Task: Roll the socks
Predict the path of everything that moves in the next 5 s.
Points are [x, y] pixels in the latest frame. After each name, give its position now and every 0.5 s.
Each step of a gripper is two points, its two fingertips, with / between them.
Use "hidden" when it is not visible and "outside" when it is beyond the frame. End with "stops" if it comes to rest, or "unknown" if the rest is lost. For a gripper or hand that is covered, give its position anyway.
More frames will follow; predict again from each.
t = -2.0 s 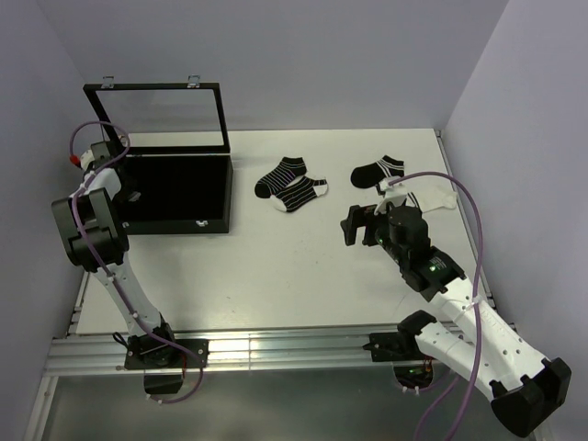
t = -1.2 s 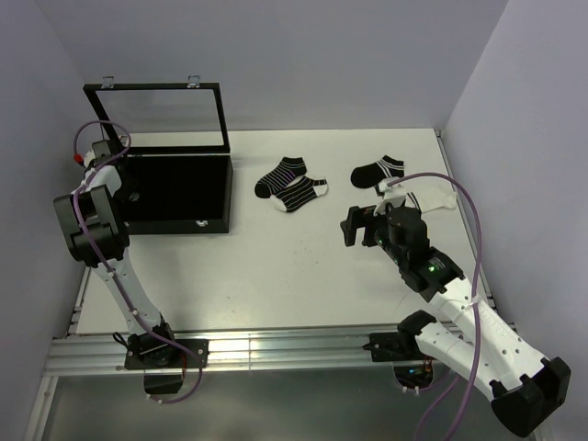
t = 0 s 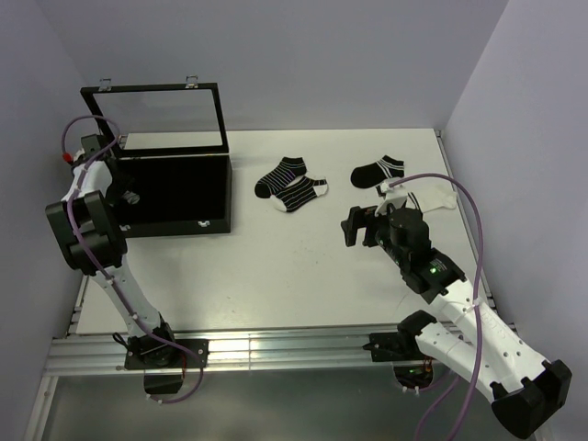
black striped sock with white toe: [299, 194] [299, 194] [299, 194] [299, 194] [300, 198] [305, 223] [298, 245] [310, 241] [330, 234] [331, 236] [321, 240]
robot's left gripper: [117, 203]/[128, 191] [102, 174]/[121, 150] [124, 183]/[156, 165] [154, 215]/[187, 205] [159, 214]/[192, 206] [168, 212]/[199, 205] [173, 211]/[203, 204] [171, 212]/[201, 204] [176, 213]/[205, 205] [186, 217]/[214, 208] [187, 216]/[215, 206]
robot's right gripper: [343, 222]/[373, 216] [339, 222]/[369, 216] [324, 207]/[352, 205] [305, 187]/[327, 186] [302, 189]/[321, 190] [305, 237]/[325, 238] [281, 240]/[299, 230] [264, 247]/[279, 237] [305, 217]/[323, 216] [326, 232]/[345, 234] [317, 245]/[334, 249]

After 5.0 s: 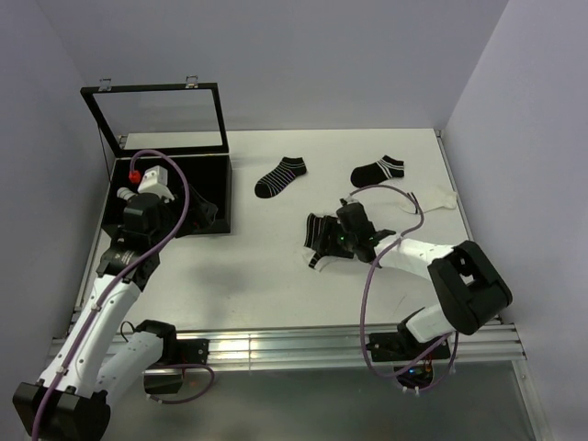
black striped sock with white toe: [320, 241] [302, 251] [297, 249] [290, 245] [290, 242] [290, 240] [290, 240] [290, 239] [287, 240] stops
robot's left gripper: [187, 216]/[215, 206] [191, 219]/[218, 209] [192, 218]/[219, 209] [191, 218]/[218, 209] [191, 218]/[218, 209] [191, 218]/[218, 209] [191, 218]/[218, 209] [191, 218]/[218, 208] [201, 227]/[225, 215] [235, 250]/[253, 236] [250, 255]/[263, 244]
robot's right gripper: [314, 247]/[331, 251] [280, 255]/[298, 251] [278, 264]/[294, 256] [260, 247]/[277, 241] [269, 253]/[281, 241] [271, 263]/[280, 249] [275, 267]/[282, 254] [274, 259]/[275, 257] [270, 258]/[270, 258] stops

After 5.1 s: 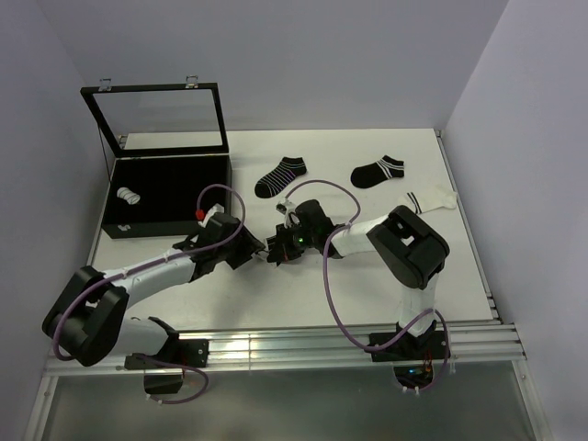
robot's left gripper: [251, 256]/[263, 245] [255, 256]/[264, 248] [258, 253]/[266, 245] [259, 252]/[267, 244] [256, 253]/[264, 246] [254, 257]/[262, 250] [259, 248]/[260, 247] [258, 255]/[258, 255] stops
robot's right gripper: [269, 260]/[269, 260] [269, 260]/[269, 260] [269, 260]/[269, 260] [269, 260]/[269, 260] [269, 260]/[269, 260] [269, 260]/[269, 260] [269, 260]/[269, 260] [271, 263]/[276, 261] [266, 264]/[274, 256] [260, 268]/[267, 258] [262, 263]/[264, 260]

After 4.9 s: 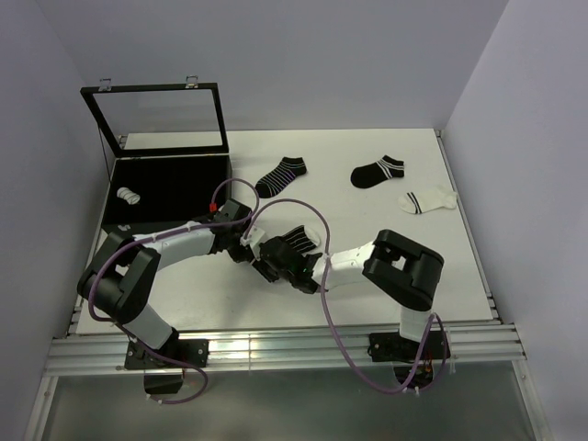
black striped sock with white toe: [288, 243] [291, 245] [296, 249] [300, 250] [302, 250] [303, 249] [303, 249] [305, 246] [306, 244] stops
robot's left gripper: [257, 256]/[257, 256] [258, 254]/[258, 254] [251, 251]/[262, 240] [259, 259]/[270, 251] [262, 263]/[273, 256] [267, 258]/[274, 253] [272, 256]/[275, 254] [276, 253]/[278, 252] stops
robot's right gripper: [260, 267]/[266, 259] [265, 261]/[265, 261] [276, 261]/[276, 261] [279, 260]/[279, 260] [280, 260]/[280, 260] [280, 260]/[280, 260] [280, 258]/[282, 259] [290, 252]/[296, 252] [282, 253]/[286, 250] [284, 259]/[288, 255] [281, 254]/[288, 248]

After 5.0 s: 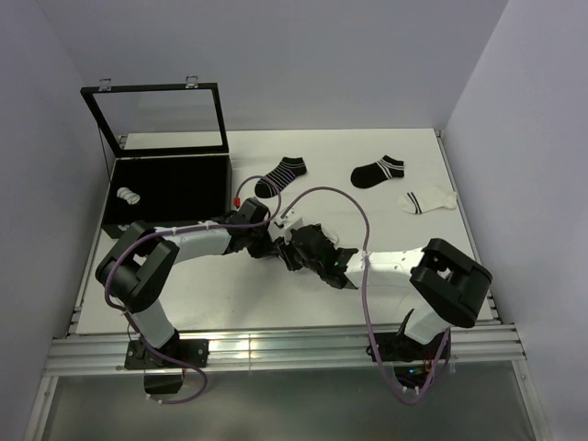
robot's left gripper: [276, 253]/[277, 252] [276, 253]/[277, 252] [276, 253]/[277, 252] [267, 256]/[275, 251] [258, 258]/[272, 249] [262, 257]/[274, 250] [267, 254]/[276, 249] [276, 251]/[276, 251] stops
robot's right gripper: [280, 254]/[288, 248] [281, 261]/[289, 255] [283, 257]/[287, 254] [282, 254]/[282, 254] [282, 256]/[282, 256] [281, 257]/[281, 257] [282, 257]/[282, 257] [283, 255]/[285, 256] [286, 253]/[290, 250] [281, 262]/[286, 257] [277, 266]/[283, 260]

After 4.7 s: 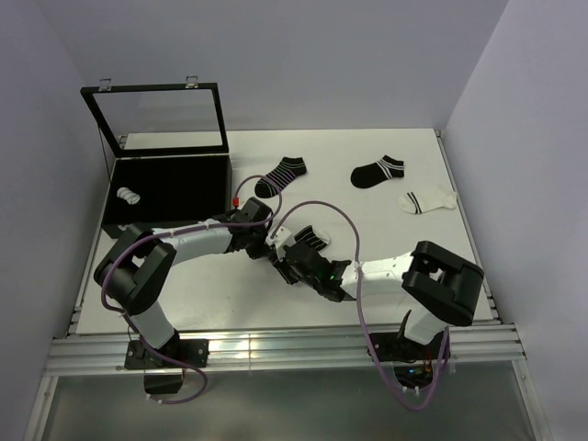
robot's left gripper: [273, 253]/[273, 253] [272, 252]/[272, 252] [271, 251]/[271, 250] [257, 251]/[274, 241] [256, 255]/[271, 246] [259, 259]/[275, 249] [264, 254]/[272, 249] [270, 251]/[271, 251] stops

